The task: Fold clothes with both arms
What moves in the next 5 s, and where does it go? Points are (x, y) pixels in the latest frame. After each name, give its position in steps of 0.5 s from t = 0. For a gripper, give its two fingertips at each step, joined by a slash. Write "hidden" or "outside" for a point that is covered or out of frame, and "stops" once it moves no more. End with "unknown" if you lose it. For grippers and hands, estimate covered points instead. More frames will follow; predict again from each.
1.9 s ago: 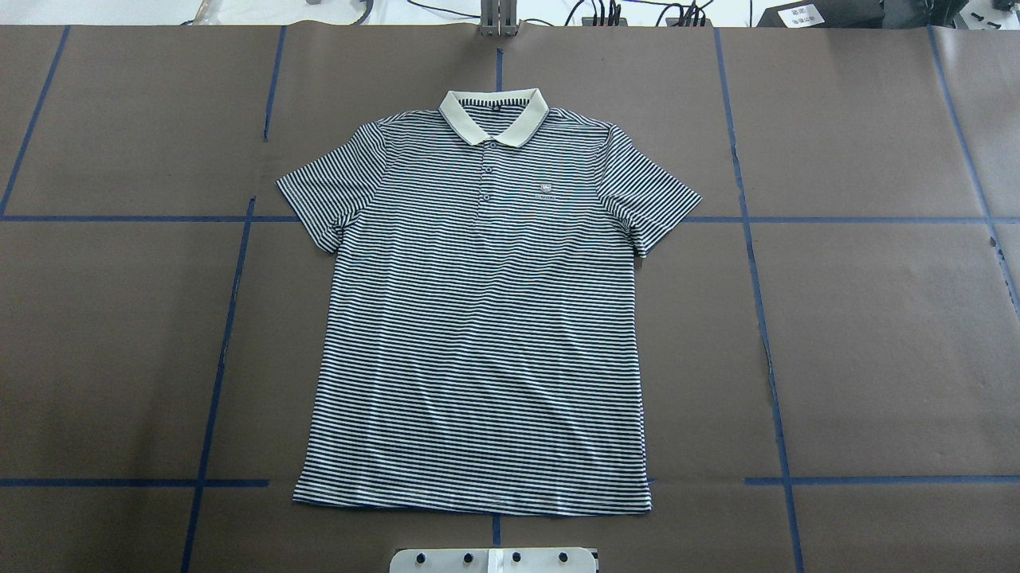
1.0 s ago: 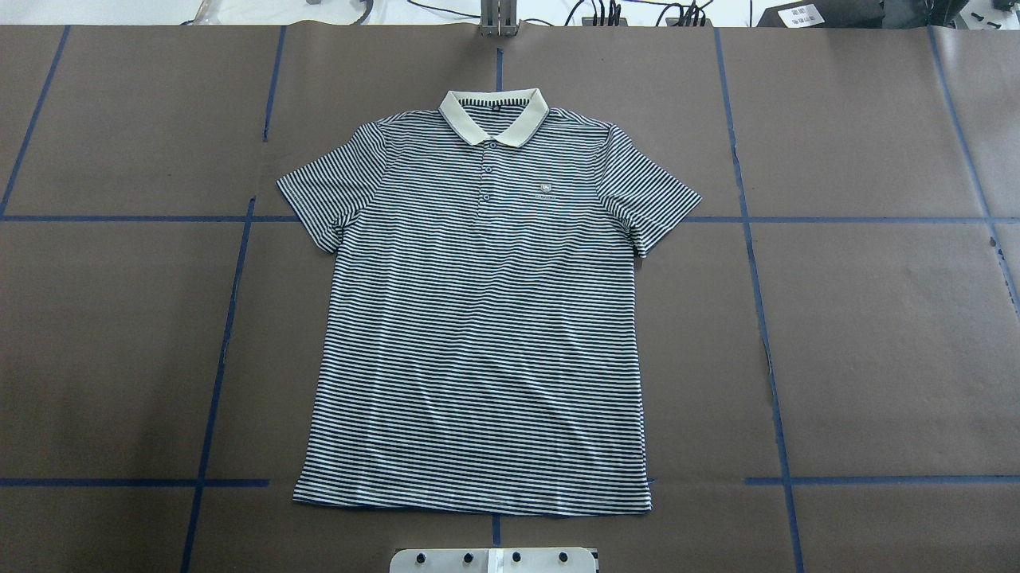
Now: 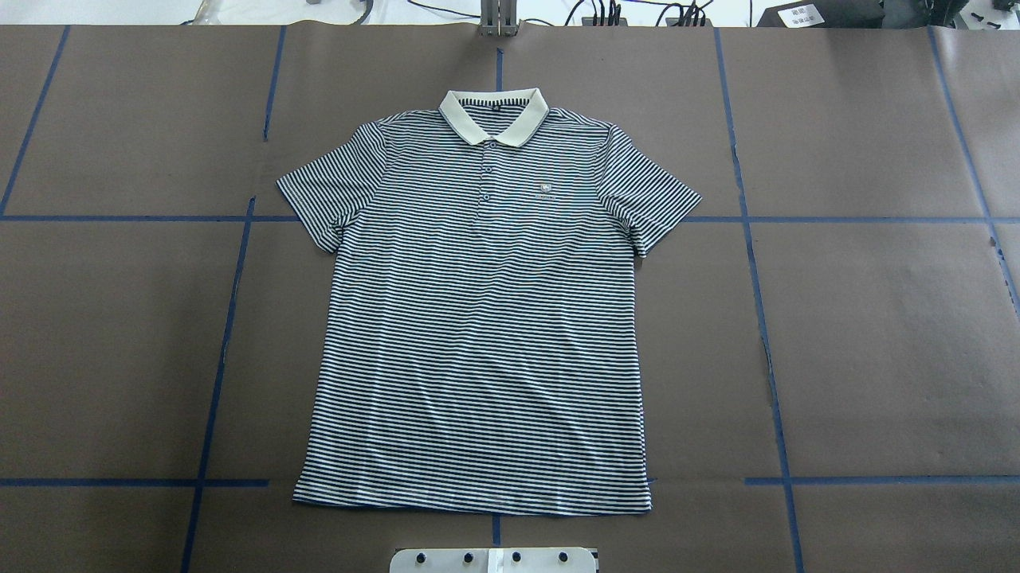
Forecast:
robot's right gripper: outside (823, 72)/(887, 75) (707, 105)/(754, 115) (675, 153)/(711, 160) (672, 172)/(704, 177) (675, 182)/(705, 187) (675, 186)/(705, 190) (677, 189)/(707, 193) (678, 191)/(705, 195) (687, 187)/(689, 188) (670, 176)/(670, 176)

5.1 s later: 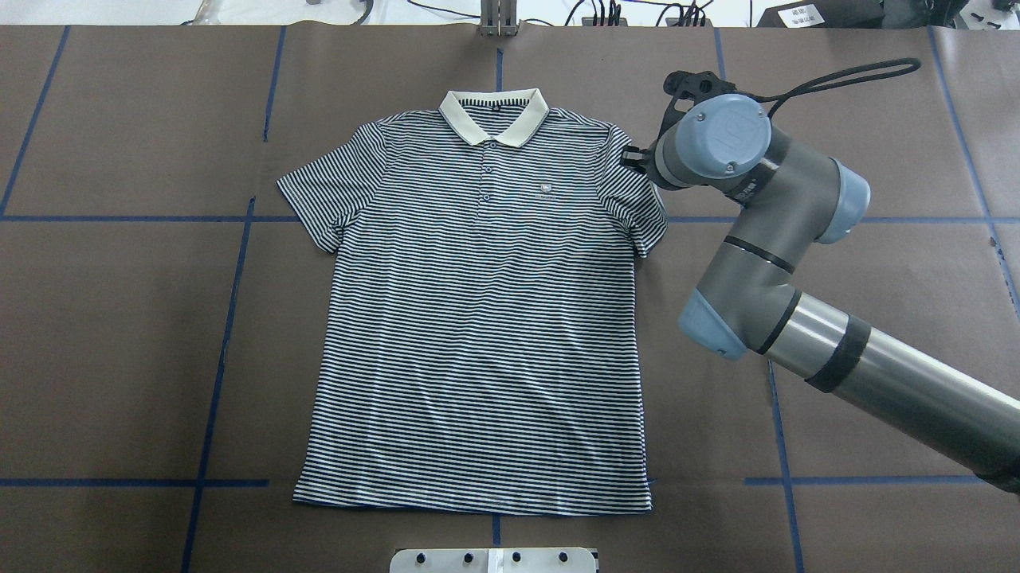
robot's left gripper: outside outside outside outside outside (58, 59)/(105, 88) (179, 123)/(225, 131) (237, 145)/(271, 147) (261, 160)/(292, 162) (273, 174)/(301, 175) (275, 176)/(297, 176)
robot's right gripper: (654, 174)/(654, 174) (569, 162)/(569, 162) (543, 162)/(544, 162) (514, 153)/(544, 161) (549, 94)/(607, 100) (686, 55)/(747, 53) (776, 93)/(836, 88) (786, 100)/(846, 95) stops

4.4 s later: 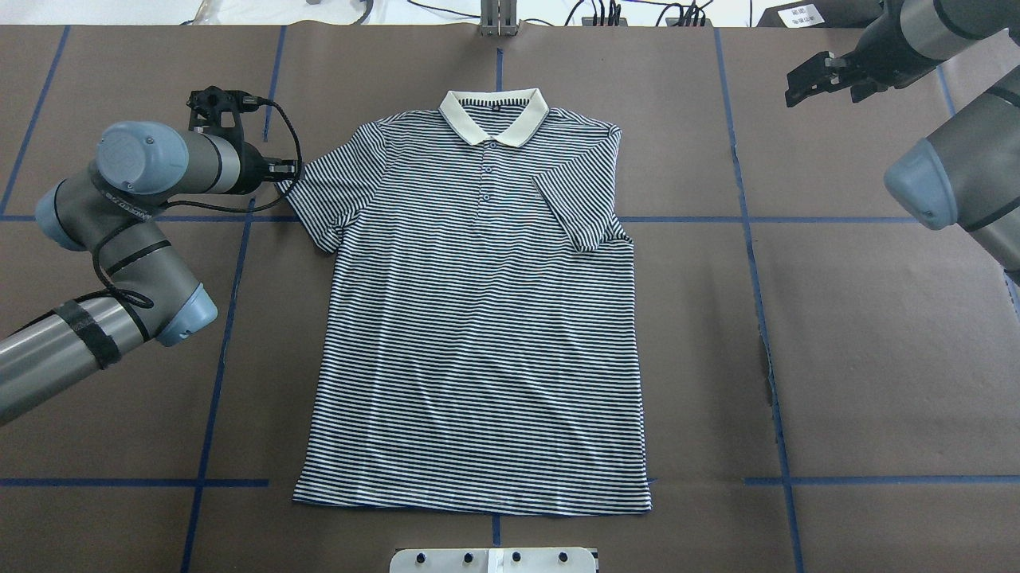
robot's left gripper: (273, 173)/(302, 174) (274, 176)/(298, 176) (285, 171)/(286, 171) (301, 164)/(301, 164) (391, 186)/(391, 186) (423, 181)/(423, 180) (423, 174)/(446, 174) (367, 195)/(425, 201) (303, 262)/(363, 272) (288, 388)/(347, 390) (294, 450)/(335, 446)
robot's right gripper: (788, 101)/(848, 97) (788, 102)/(849, 98) (788, 102)/(849, 98) (788, 102)/(849, 98) (788, 103)/(848, 99) (787, 104)/(848, 100) (772, 108)/(831, 105) (674, 177)/(735, 179) (585, 329)/(650, 339) (577, 428)/(645, 441) (578, 437)/(646, 450)

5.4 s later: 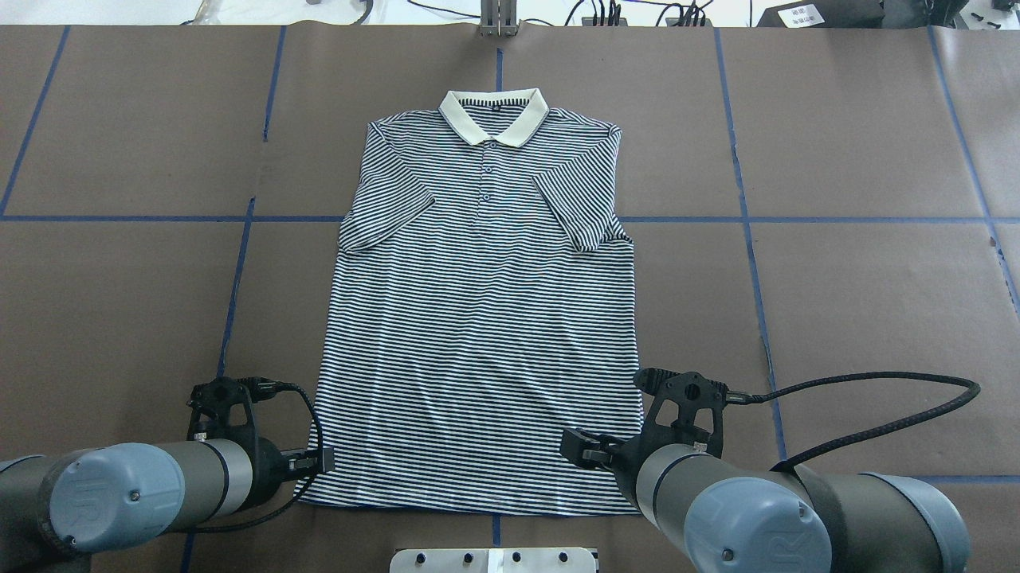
robot's left gripper: (289, 462)/(329, 457) (291, 475)/(330, 471) (292, 481)/(328, 477) (300, 480)/(322, 478) (311, 480)/(312, 479) (298, 481)/(319, 480) (296, 482)/(319, 480) (294, 484)/(319, 482) (299, 485)/(318, 484) (311, 484)/(312, 484) (322, 485)/(323, 485)
robot's right gripper: (578, 437)/(646, 450) (578, 437)/(646, 450) (579, 437)/(647, 450) (579, 437)/(647, 450) (579, 437)/(647, 450) (579, 437)/(647, 450) (579, 437)/(647, 450) (579, 437)/(647, 450) (579, 437)/(647, 450) (581, 438)/(649, 452) (595, 474)/(646, 487)

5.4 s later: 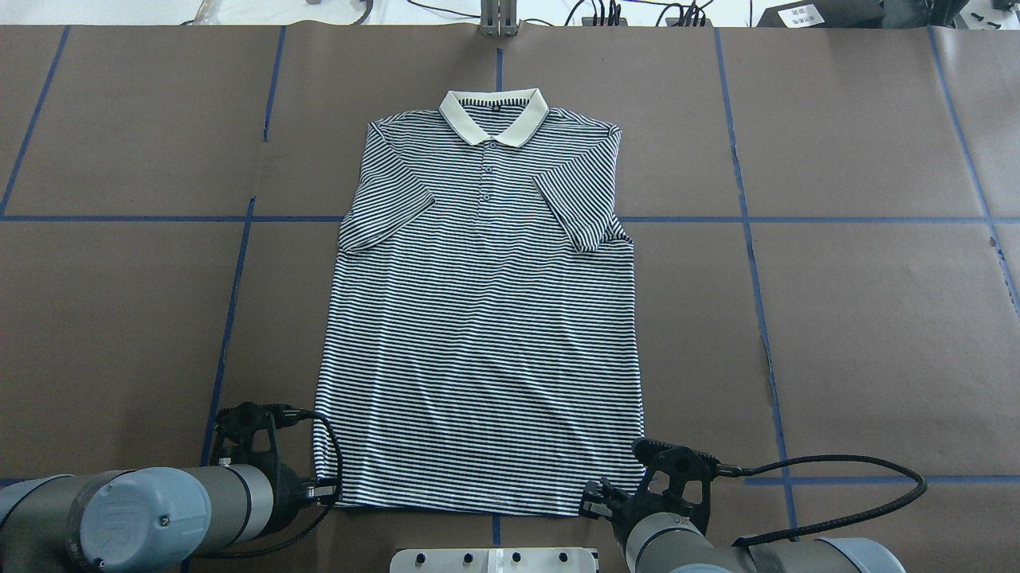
striped polo shirt: (481, 314) (481, 314) (481, 314) (481, 314) (481, 314) (485, 314) (487, 350) (490, 339) (489, 284) (485, 267) (484, 263)
robot's left gripper: (324, 485)/(326, 485) (325, 484)/(326, 484) (325, 484)/(326, 484) (325, 483)/(326, 483) (325, 484)/(326, 483) (328, 493)/(329, 493) (303, 519)/(304, 519) (298, 440)/(299, 440) (290, 286)/(292, 286) (305, 204)/(306, 204) (326, 167)/(327, 168)
robot's right gripper: (601, 484)/(642, 494) (609, 480)/(647, 488) (617, 480)/(654, 489) (618, 482)/(648, 490) (628, 484)/(630, 485) (633, 466)/(634, 466) (684, 481)/(685, 481) (701, 438)/(703, 438) (688, 319)/(690, 319) (648, 223)/(649, 224) (622, 174)/(623, 175)

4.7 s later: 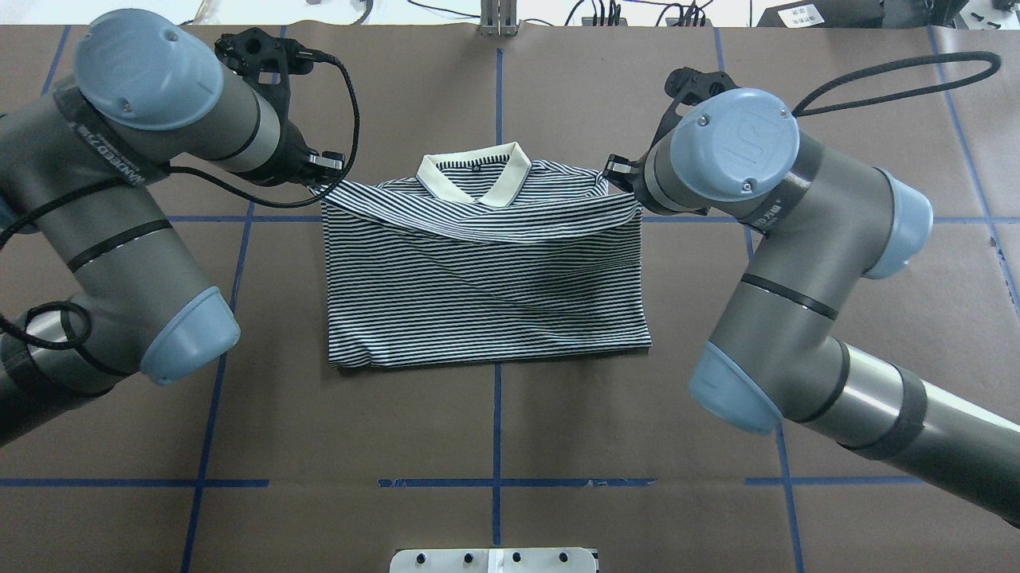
striped polo shirt: (484, 264) (484, 261) (484, 261) (484, 261) (484, 261) (484, 261) (484, 261) (484, 261) (481, 258) (450, 246) (416, 236)
robot's left gripper: (315, 182)/(316, 183) (330, 166)/(331, 167) (331, 182)/(332, 182) (327, 191)/(352, 194) (293, 202)/(348, 214) (292, 292)/(343, 296) (326, 339)/(352, 338) (331, 348)/(354, 347) (334, 339)/(335, 339) (270, 252)/(271, 252) (252, 138)/(253, 138)
robot's right gripper: (640, 198)/(641, 198) (619, 173)/(620, 174) (628, 184)/(629, 184) (625, 191)/(631, 193) (610, 178)/(657, 184) (616, 180)/(673, 186) stops

